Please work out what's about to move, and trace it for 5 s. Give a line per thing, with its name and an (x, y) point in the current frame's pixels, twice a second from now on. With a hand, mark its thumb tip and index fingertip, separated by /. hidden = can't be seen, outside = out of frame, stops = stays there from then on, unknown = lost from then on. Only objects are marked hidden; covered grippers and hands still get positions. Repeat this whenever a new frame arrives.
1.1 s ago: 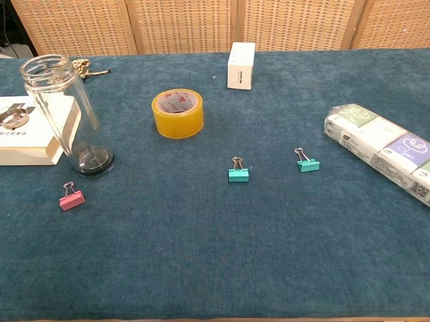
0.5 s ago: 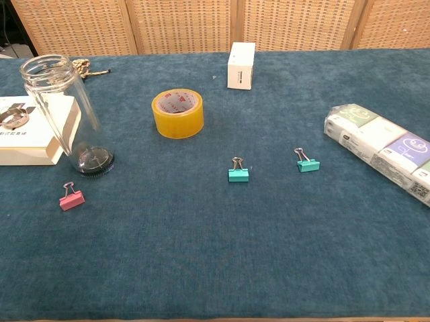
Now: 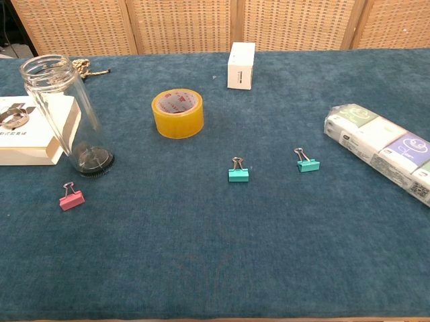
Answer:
metal tea strainer: (13, 118) (13, 118) (13, 118) (13, 118) (13, 118) (12, 118) (7, 108) (1, 72) (9, 6) (38, 10) (38, 36)
black robot hand: outside outside outside (0, 120)/(8, 106) (0, 116)/(9, 108) (2, 112)/(8, 109) (0, 101)/(4, 98) (0, 64)/(0, 59) (0, 0)/(3, 0) (21, 0)/(34, 0) (27, 18)/(36, 17)

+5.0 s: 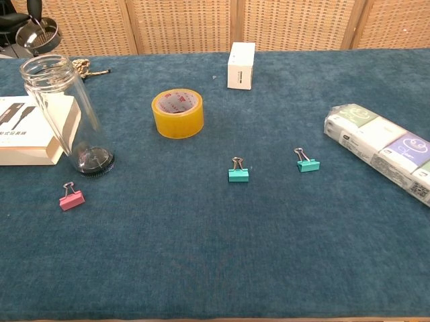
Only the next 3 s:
metal tea strainer: (38, 36) (38, 56) (44, 63) (49, 72) stops
black robot hand: (27, 18)/(36, 17) (28, 40)/(36, 42) (32, 50)/(40, 51) (31, 54)/(62, 42) (21, 48)/(54, 13) (0, 48)/(27, 11) outside

